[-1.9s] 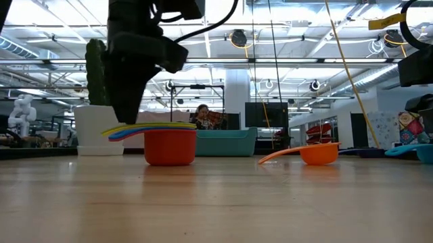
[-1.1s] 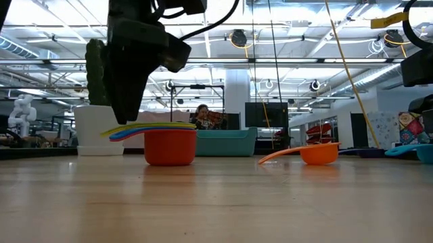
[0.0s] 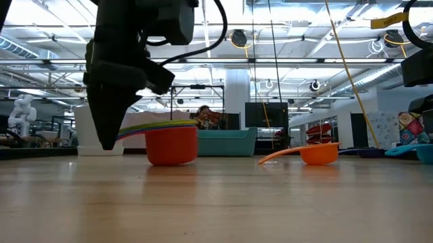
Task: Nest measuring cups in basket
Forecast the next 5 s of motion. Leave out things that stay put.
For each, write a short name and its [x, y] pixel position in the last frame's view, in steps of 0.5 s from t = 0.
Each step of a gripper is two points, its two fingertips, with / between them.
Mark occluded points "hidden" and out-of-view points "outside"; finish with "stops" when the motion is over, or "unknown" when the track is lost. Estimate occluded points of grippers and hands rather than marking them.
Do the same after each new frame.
robot's left gripper: [103, 141]/[106, 149] [106, 145]/[109, 148] [105, 144]/[117, 148] [124, 143]/[144, 147] [123, 143]/[141, 147] [127, 145]/[134, 146] [121, 144]/[136, 147] [157, 117]/[175, 119] [213, 28]/[235, 23] [215, 20]/[231, 6] [207, 15]/outside
robot's right gripper: outside outside outside outside outside outside outside outside/[419, 154] [348, 78]/[339, 81] [363, 83]/[360, 82] [401, 110]/[400, 108]

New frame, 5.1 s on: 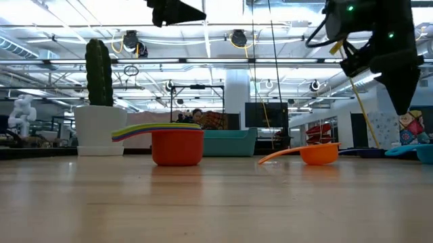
robot's left gripper: [208, 15]/outside [207, 16]/outside [209, 11]/outside outside [209, 1]/outside outside outside outside stops
robot's right gripper: [401, 111]/[403, 109] [401, 107]/[406, 106] [412, 103]/[410, 102] [428, 101]/[418, 99] outside outside [406, 114]/[396, 112] [403, 120]/[398, 115] [421, 127]/[410, 122] outside/[420, 124] outside/[419, 139]

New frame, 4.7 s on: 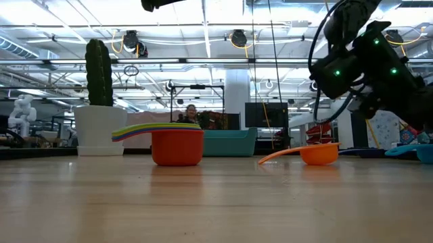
orange measuring cup: [312, 153] [312, 153] [312, 153] [312, 153] [312, 153] [314, 154] [316, 153] [323, 148] [338, 143] [352, 138] [360, 140]
turquoise measuring cup: [425, 153] [415, 152] [405, 153] [377, 153] [354, 153] [354, 153] [356, 153] [363, 152] stops
robot's right gripper: outside/[422, 125] outside/[421, 140] [404, 156]/[392, 149] [343, 144]/[337, 139] [323, 121]/[318, 119] [342, 137]/[329, 134] [345, 161]/[332, 154] [337, 146]/[337, 145] [343, 112]/[343, 112] [365, 130]/[365, 130] [372, 141]/[372, 141]

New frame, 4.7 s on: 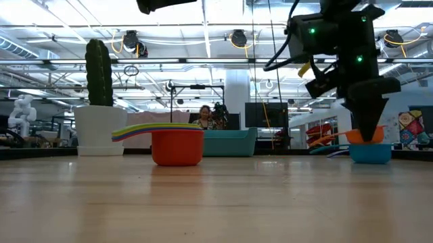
orange measuring cup: [357, 136] [361, 143] [365, 148] [362, 148] [337, 137] [272, 84] [207, 73] [181, 67] [165, 59] [163, 97] [176, 107]
turquoise measuring cup: [365, 153] [366, 152] [367, 151] [364, 151] [338, 140] [272, 87] [206, 77] [181, 71] [164, 63] [162, 101] [175, 111]
robot's right gripper: [367, 137]/[367, 137] [371, 141]/[370, 140] [373, 143]/[368, 139] [384, 159]/[377, 154] [349, 153]/[349, 152] [287, 94]/[287, 94] [222, 88]/[222, 88] [199, 83]/[199, 83] [181, 76]/[181, 76] [180, 110]/[180, 110] [195, 122]/[195, 122]

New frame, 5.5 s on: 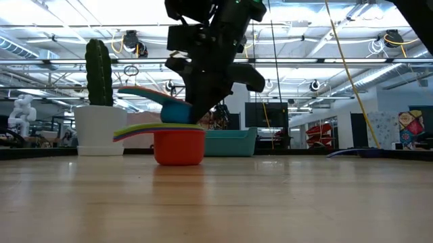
red measuring cup: [176, 146] [176, 146] [177, 146] [178, 146] [178, 146] [179, 146] [183, 146] [189, 146] [202, 146] [215, 146] [227, 146]
blue measuring cup: [174, 141] [174, 141] [175, 141] [176, 141] [176, 141] [177, 141] [181, 141] [187, 142] [200, 142] [213, 142] [225, 142]
green measuring cup: [173, 137] [173, 137] [174, 137] [175, 137] [175, 137] [175, 137] [180, 137] [186, 138] [198, 138] [211, 138] [224, 138]
yellow measuring cup: [171, 134] [171, 134] [172, 134] [173, 134] [173, 134] [174, 133] [179, 133] [185, 134] [197, 135] [210, 135] [223, 135]
orange measuring cup: [172, 107] [169, 125] [171, 126] [173, 128] [173, 128] [173, 127] [178, 127] [184, 128] [196, 129] [209, 130] [222, 130]
turquoise measuring cup: [171, 111] [170, 128] [172, 130] [173, 131] [173, 131] [174, 131] [179, 130] [185, 132] [197, 132] [210, 132] [223, 132]
robot's right gripper: [191, 122]/[188, 120] [191, 122]/[183, 118] [196, 117]/[186, 113] [209, 116]/[197, 112] [198, 115]/[188, 111] [191, 115]/[181, 111] [206, 144]/[196, 139] [212, 146]/[203, 142] [229, 150]/[219, 147] [269, 154]/[258, 153] [264, 143]/[254, 141]

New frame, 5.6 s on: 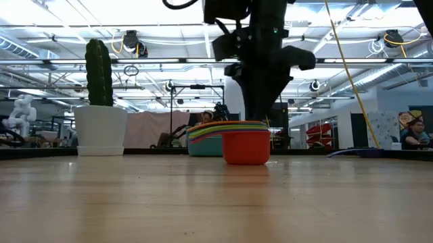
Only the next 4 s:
robot's right gripper: [261, 119]/[252, 117] [279, 72]/[275, 71] [323, 106]/[319, 105] [344, 132]/[342, 129] [367, 137]/[364, 135] [377, 150]/[373, 147] [376, 149]/[373, 146] [366, 141]/[365, 137] [359, 145]/[358, 141]

